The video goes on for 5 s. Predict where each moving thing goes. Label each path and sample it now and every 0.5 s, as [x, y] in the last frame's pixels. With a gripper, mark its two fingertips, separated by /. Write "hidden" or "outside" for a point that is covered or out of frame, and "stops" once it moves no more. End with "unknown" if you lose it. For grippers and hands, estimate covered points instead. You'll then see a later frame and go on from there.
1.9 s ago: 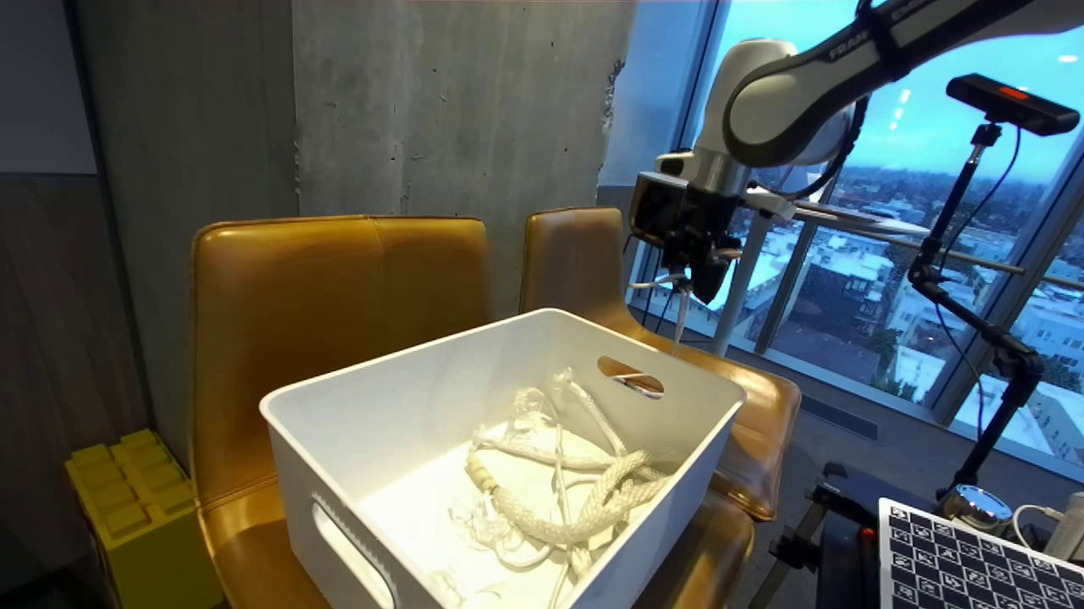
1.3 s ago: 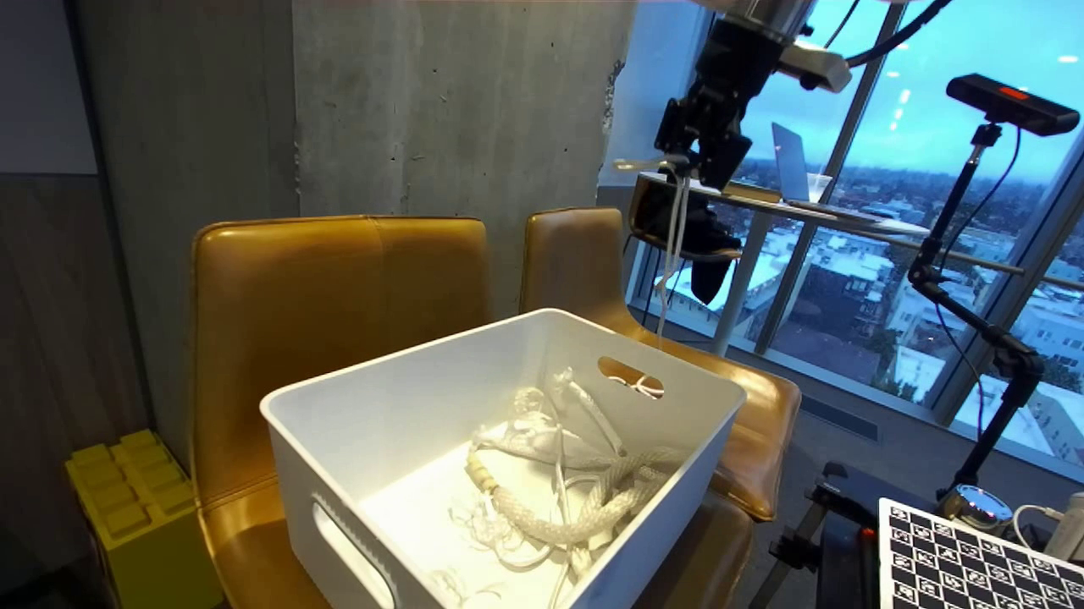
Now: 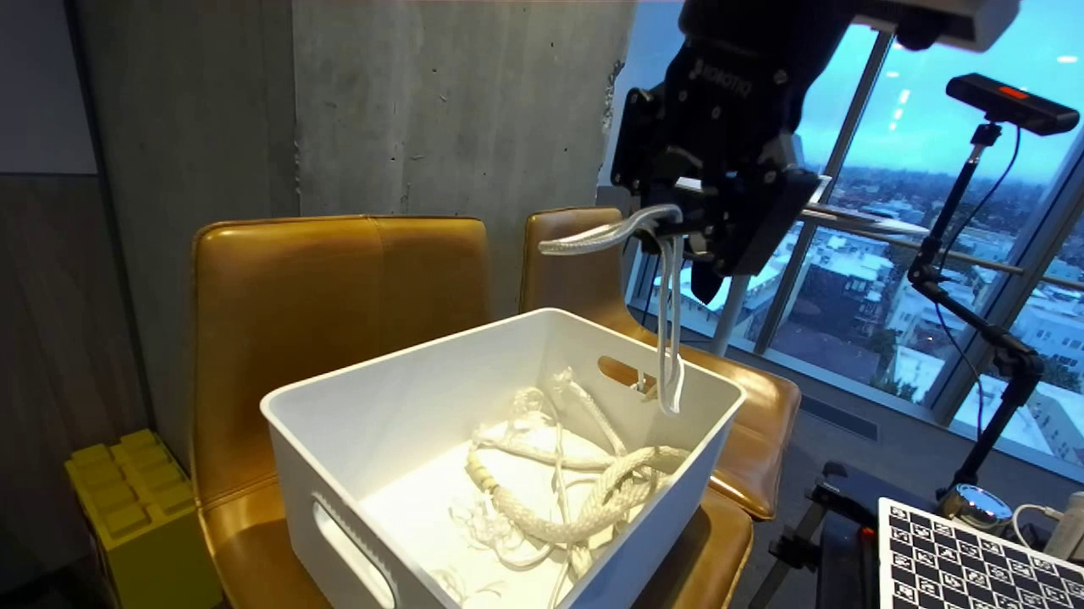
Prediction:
thin white cord: [650, 343] [599, 414] [567, 457] [567, 457] [567, 457] [567, 457] [567, 457] [569, 457] [572, 454] [570, 433] [568, 409]
gripper: [649, 262]/[649, 262] [593, 275]/[601, 286] [614, 275]/[645, 312] [675, 284]/[714, 319] [669, 317]/[698, 351] [635, 350]/[655, 385] [612, 379]/[626, 412] [614, 392]/[620, 406] [650, 402]/[650, 402] [650, 317]/[650, 317] [613, 212]/[613, 212]

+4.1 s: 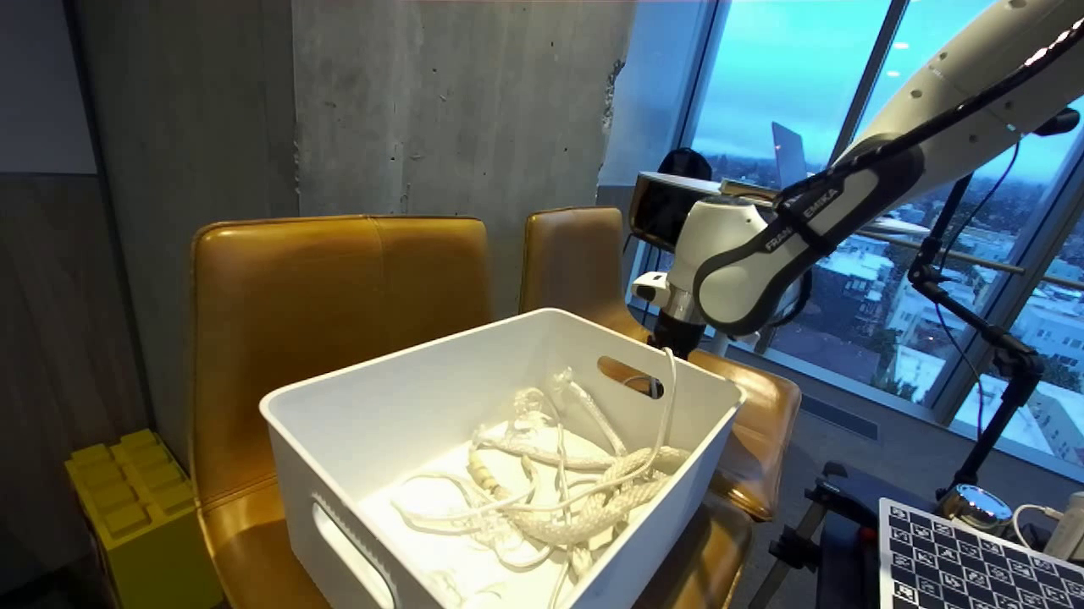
thin white cord: [572, 453] [570, 430] [568, 406] [562, 393] [543, 419] [524, 445] [513, 461] stops
gripper: [653, 397]/[653, 397] [646, 303]/[646, 303] [607, 199]/[607, 199] [572, 27]/[572, 27] [559, 6]/[559, 6] [596, 188]/[596, 188] [603, 216]/[603, 216] [596, 218]/[615, 241] [588, 208]/[624, 252] [598, 221]/[637, 262] [592, 249]/[639, 281]

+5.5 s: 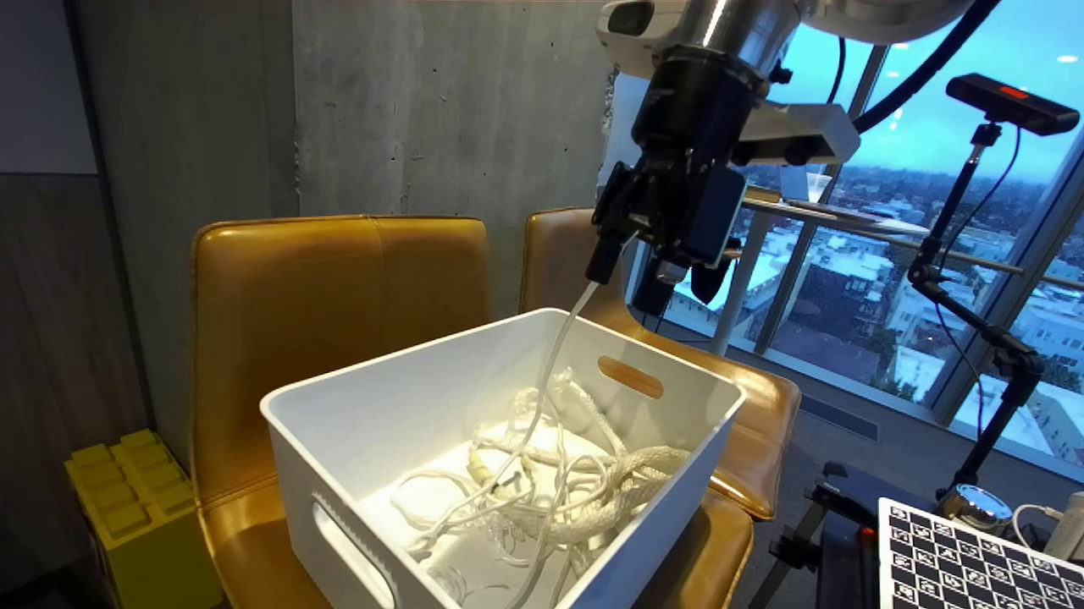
thin white cord: [513, 472] [513, 476] [515, 484] [517, 490] [517, 485] [517, 481] [531, 473] [534, 468] [536, 465] [542, 464] [548, 464]
white plastic bin: [498, 479] [498, 479] [498, 479] [498, 479] [494, 474] [493, 474] [507, 470] [513, 469] [513, 469] [518, 469] [523, 469]
gripper: [597, 282]/[643, 312] [604, 304]/[653, 336] [621, 344]/[675, 376] [645, 417]/[712, 445] [641, 424]/[704, 448] [637, 387]/[689, 405] [631, 379]/[675, 391] [620, 375]/[661, 385] [613, 355]/[657, 367] [631, 354]/[679, 370] [638, 352]/[688, 371]

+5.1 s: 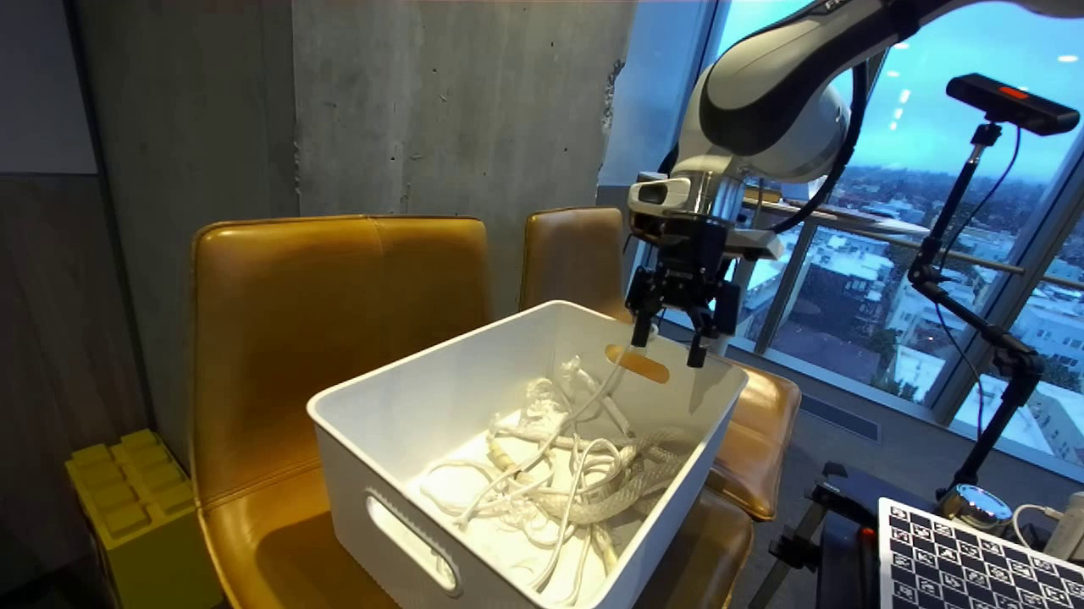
thin white cord: [549, 464] [551, 457] [557, 457] [549, 465] [545, 465] [527, 464] [507, 463] [509, 461] [511, 456] stops
white plastic bin: [523, 469] [523, 469] [523, 469] [517, 467] [513, 466] [497, 462] [481, 458] [481, 456] [483, 452] [483, 452] [491, 453]
gripper: [641, 348]/[693, 367] [671, 316]/[726, 336] [687, 323]/[747, 344] [673, 389]/[734, 419] [672, 391]/[734, 421] [654, 386]/[714, 420] [628, 390]/[685, 433] [633, 391]/[687, 434] [636, 387]/[686, 430] [636, 348]/[682, 385] [621, 364]/[662, 402]

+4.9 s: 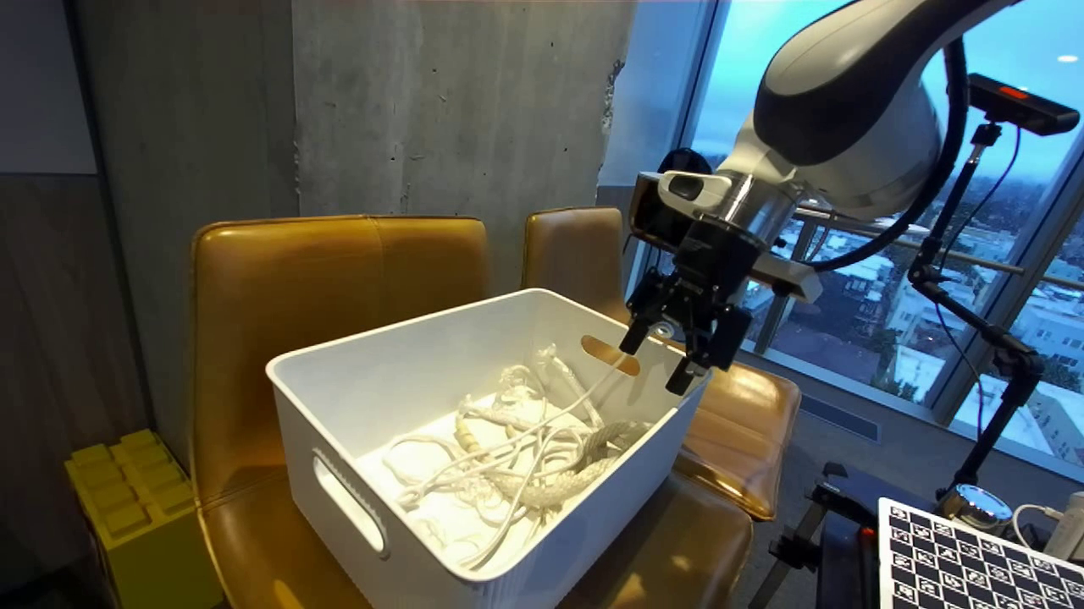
thin white cord: [508, 452] [534, 456] [559, 460] [570, 455] [576, 455] [576, 458] [545, 476] [507, 496] [508, 494] [510, 492] [516, 489]
white plastic bin: [483, 452] [515, 457] [545, 462] [553, 467] [554, 467] [555, 470] [525, 480] [468, 501] stops
gripper: [628, 354]/[672, 392] [608, 373]/[641, 410] [625, 384]/[662, 421] [629, 333]/[667, 370] [655, 326]/[696, 360] [652, 361]/[693, 395] [637, 366]/[679, 402] [609, 391]/[658, 432] [607, 375]/[661, 420] [624, 372]/[674, 413] [635, 374]/[680, 411]

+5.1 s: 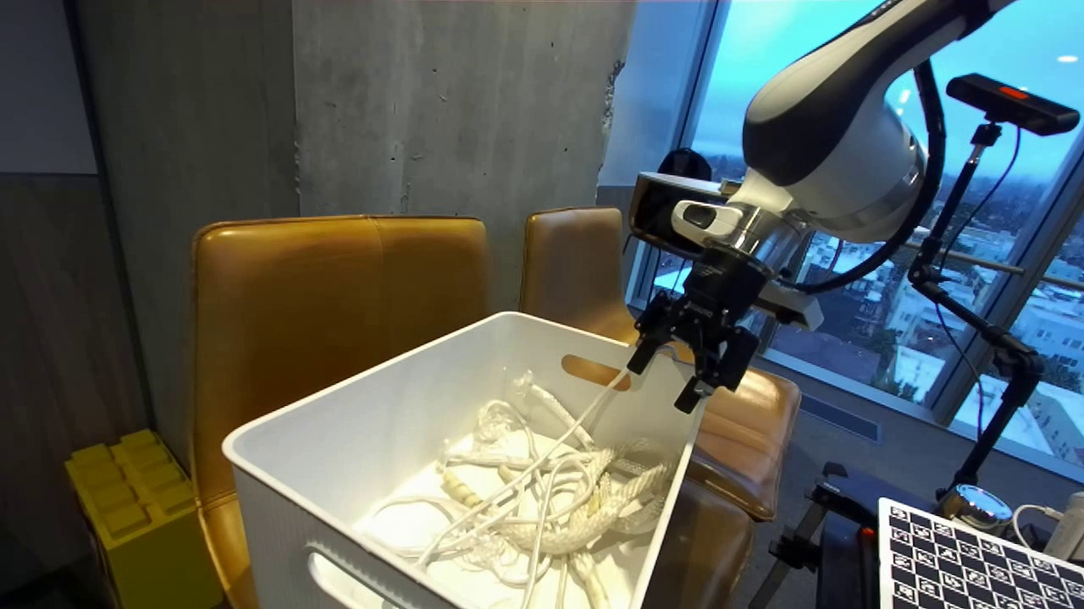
thin white cord: [517, 489] [513, 491] [510, 492] [512, 487] [517, 485] [544, 474] [571, 463] [587, 457] [591, 456] [595, 451] [599, 448]
white plastic bin: [473, 499] [473, 498] [473, 497] [473, 497] [476, 496] [513, 485] [551, 474] [571, 469] [574, 469] stops
gripper: [635, 374]/[680, 410] [615, 365]/[665, 404] [607, 404]/[656, 448] [614, 378]/[657, 418] [629, 380]/[674, 419] [635, 372]/[679, 410] [654, 351]/[693, 385] [657, 341]/[696, 373] [658, 335]/[696, 364] [658, 324]/[694, 351] [668, 299]/[704, 321]

